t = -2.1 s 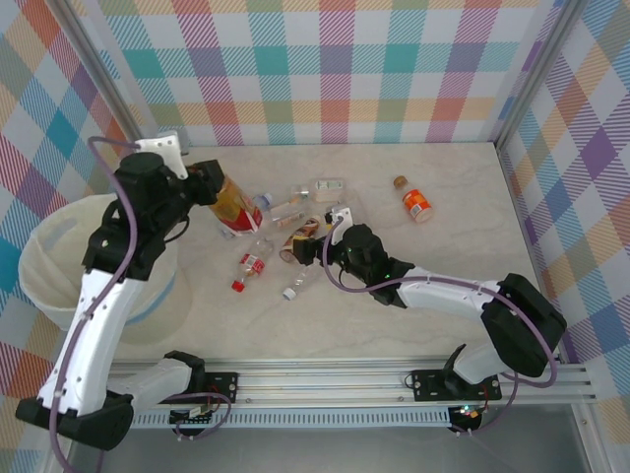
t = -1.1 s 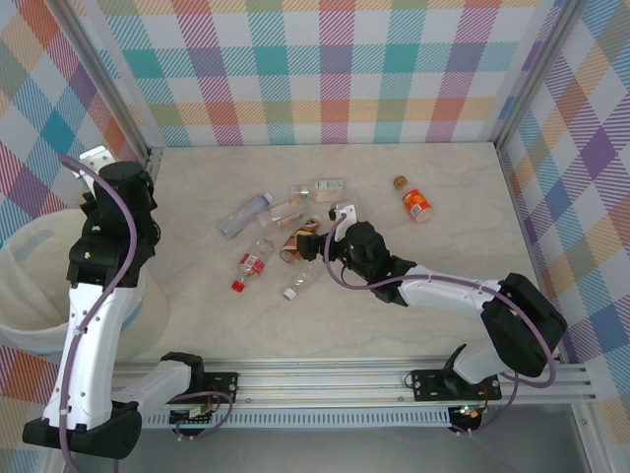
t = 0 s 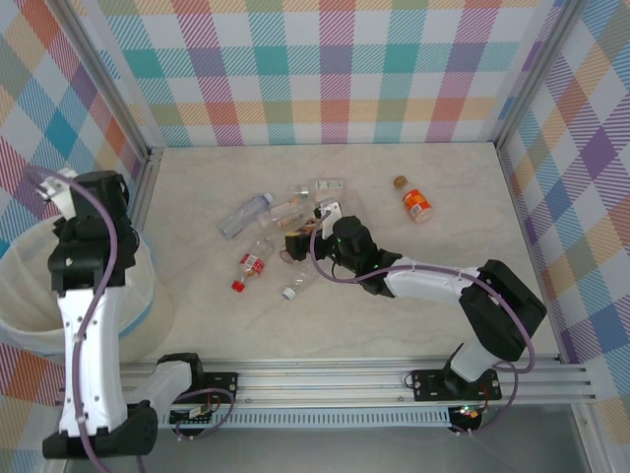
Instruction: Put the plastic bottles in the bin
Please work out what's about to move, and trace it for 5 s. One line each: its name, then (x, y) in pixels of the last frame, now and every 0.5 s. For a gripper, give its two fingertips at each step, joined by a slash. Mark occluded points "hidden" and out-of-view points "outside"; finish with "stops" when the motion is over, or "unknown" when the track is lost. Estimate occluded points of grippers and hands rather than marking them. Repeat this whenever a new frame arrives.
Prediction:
gold and red labelled bottle: hidden (144, 226) (116, 252) (126, 251) (124, 279) hidden hidden hidden hidden hidden hidden
white lined bin: (83, 288) (119, 275) stops
clear bottle with green neck band: (356, 217) (356, 217) (356, 217) (356, 217) (356, 217) (356, 217) (348, 215) (318, 210) (294, 206) (278, 204) (270, 204)
robot's left gripper: (69, 219)/(83, 210) (110, 206)/(123, 198) (68, 236)/(78, 226) (73, 234)/(99, 205) (156, 184)/(191, 165) (218, 192)/(244, 183) (236, 195)/(261, 190) (254, 192)/(276, 184) (272, 199)/(299, 191) (264, 203)/(295, 194) (269, 201)/(286, 196)
robot's right gripper: (289, 235)/(318, 222) (289, 237)/(318, 224) (288, 238)/(317, 225) (293, 238)/(323, 226) (323, 238)/(356, 242) (356, 242)/(384, 242) (364, 249)/(376, 248) (330, 236)/(342, 232) (292, 241)/(301, 236) (281, 241)/(289, 235) (276, 244)/(291, 232)

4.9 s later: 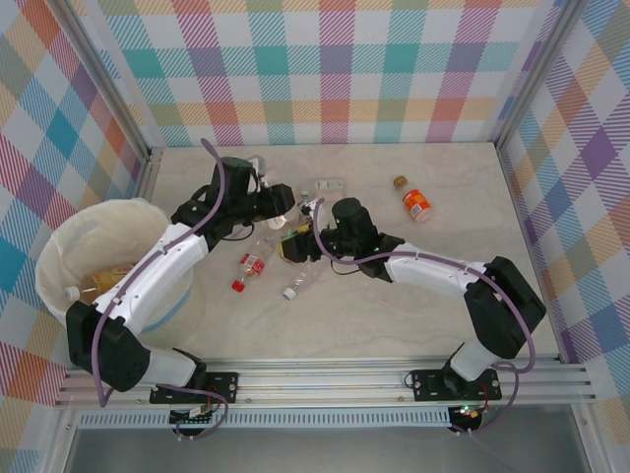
clear bottle with green neck band: (275, 205) (246, 197) (196, 187) (135, 203) (131, 236) (137, 271) (135, 277) (135, 277) (135, 277) hidden hidden
orange labelled bottle: (413, 200) (413, 200) (413, 200) (413, 200) (413, 200) (413, 200) (413, 200) (413, 200) (411, 200) (389, 194) (325, 187)
robot's left gripper: (271, 201)/(289, 196) (239, 185)/(258, 180) (183, 170)/(206, 166) (82, 187)/(112, 176) (92, 225)/(121, 206) (108, 219)/(143, 191) (158, 189)/(184, 174) (187, 186)/(209, 177) (209, 186)/(231, 178) (225, 187)/(249, 176) (234, 189)/(258, 178)
robot's right gripper: (279, 244)/(289, 236) (289, 228)/(313, 214) (314, 217)/(345, 215) (309, 214)/(340, 212) (307, 214)/(338, 212) (327, 211)/(359, 205) (390, 200)/(420, 194) (405, 209)/(430, 203) (407, 219)/(423, 215) (387, 217)/(403, 211) (318, 212)/(332, 204)

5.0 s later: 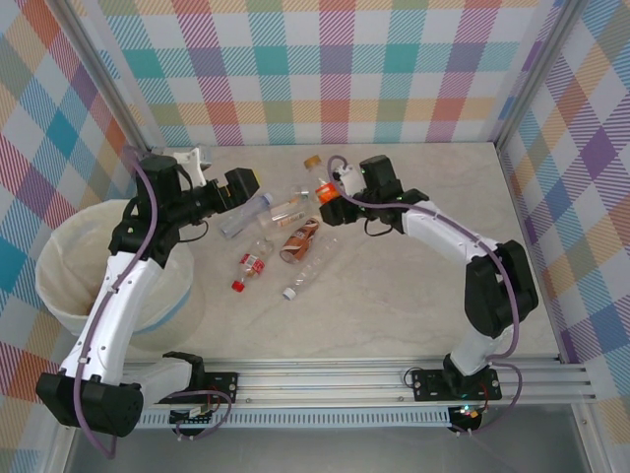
orange labelled bottle: (325, 187) (286, 199) (277, 205) (272, 215) (262, 215) (218, 214) (190, 235) (160, 258) (149, 268) (150, 268) hidden
robot's left gripper: (234, 189)/(258, 178) (250, 190)/(272, 177) (260, 191)/(275, 182) (261, 189)/(271, 183) (247, 181)/(258, 177) (189, 176)/(205, 172) (118, 180)/(138, 172) (50, 219)/(87, 196) (87, 213)/(130, 189) (184, 187)/(223, 181) (222, 187)/(259, 185)
robot's right gripper: (322, 211)/(335, 204) (282, 225)/(293, 218) (269, 236)/(278, 228) (274, 237)/(291, 221) (320, 196)/(353, 190) (336, 199)/(369, 203) (328, 198)/(361, 201) (322, 198)/(355, 200) (325, 212)/(357, 220) (323, 238)/(352, 249) (319, 247)/(342, 258)

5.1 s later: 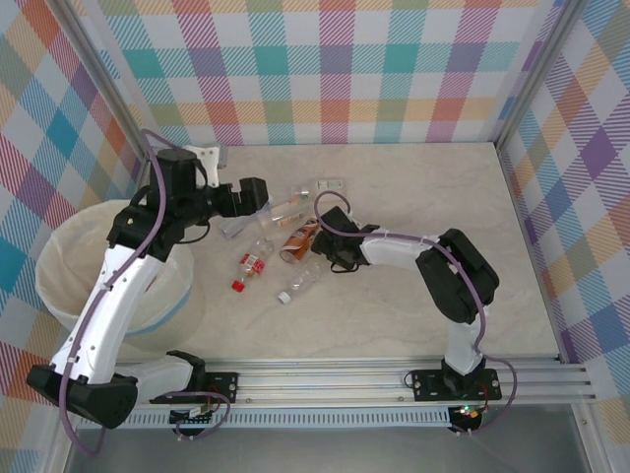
clear bottle with white cap: (309, 273) (304, 260) (299, 248) (294, 251) (282, 239) (253, 211) (201, 193) (86, 196) (102, 229) hidden hidden
robot's left gripper: (229, 189)/(264, 188) (266, 217)/(298, 218) (287, 247)/(315, 250) (296, 249)/(313, 252) (281, 231)/(299, 236) (251, 199)/(272, 204) (188, 176)/(213, 176) (62, 212)/(92, 200) (39, 248)/(87, 224) (124, 213)/(168, 193) (228, 184)/(267, 184)
robot's right gripper: (320, 247)/(339, 256) (324, 240)/(342, 249) (307, 212)/(325, 217) (297, 213)/(312, 214) (304, 194)/(329, 194) (344, 192)/(375, 201) (339, 201)/(370, 209) (328, 201)/(359, 209) (322, 198)/(353, 205) (326, 203)/(357, 211) (342, 212)/(374, 222)

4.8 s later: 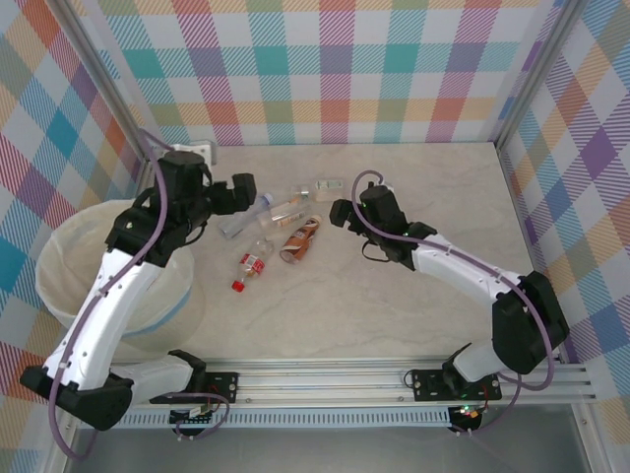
clear bottle with red cap and label: (253, 264) (253, 264) (254, 266) (256, 272) (258, 273) (256, 252) (238, 229) (198, 230) (154, 235) (138, 239) (144, 276)
robot's left gripper: (203, 184)/(245, 181) (250, 210)/(286, 210) (248, 237)/(282, 237) (247, 257)/(272, 257) (249, 261)/(269, 261) (247, 233)/(268, 231) (223, 196)/(245, 194) (169, 183)/(197, 181) (113, 190)/(146, 183) (99, 202)/(141, 189) (116, 199)/(166, 185)
robot's right gripper: (338, 209)/(369, 218) (343, 220)/(375, 227) (342, 220)/(375, 225) (345, 219)/(377, 225) (346, 221)/(379, 227) (345, 222)/(378, 228) (340, 219)/(372, 224) (337, 218)/(369, 223) stops

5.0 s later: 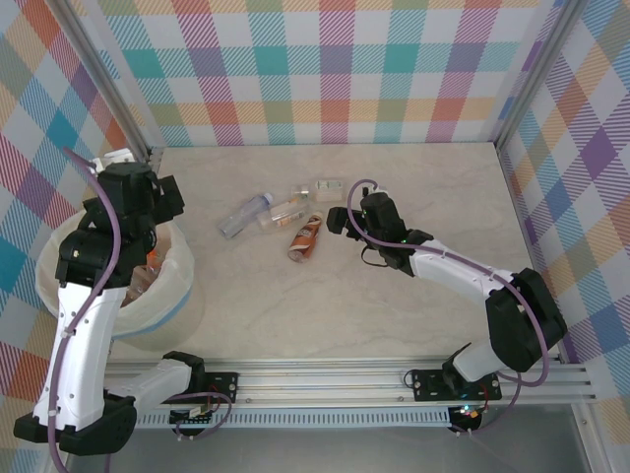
brown coffee bottle: (305, 237) (304, 237) (304, 237) (304, 237) (308, 238) (306, 232) (261, 163) (129, 166) (133, 224) (139, 256) (136, 255)
robot's left gripper: (110, 200)/(160, 185) (152, 192)/(197, 181) (233, 187)/(273, 185) (277, 220)/(310, 219) (299, 244)/(323, 247) (299, 244)/(316, 247) (260, 182)/(281, 185) (135, 180)/(161, 174) (84, 228)/(123, 200) (108, 217)/(146, 190) (172, 191)/(211, 177)
robot's right gripper: (334, 215)/(365, 220) (335, 215)/(366, 220) (341, 218)/(373, 224) (348, 221)/(380, 225) (352, 223)/(385, 227) (348, 224)/(382, 226) (337, 219)/(369, 220) (326, 215)/(357, 216) (318, 213)/(349, 213) stops

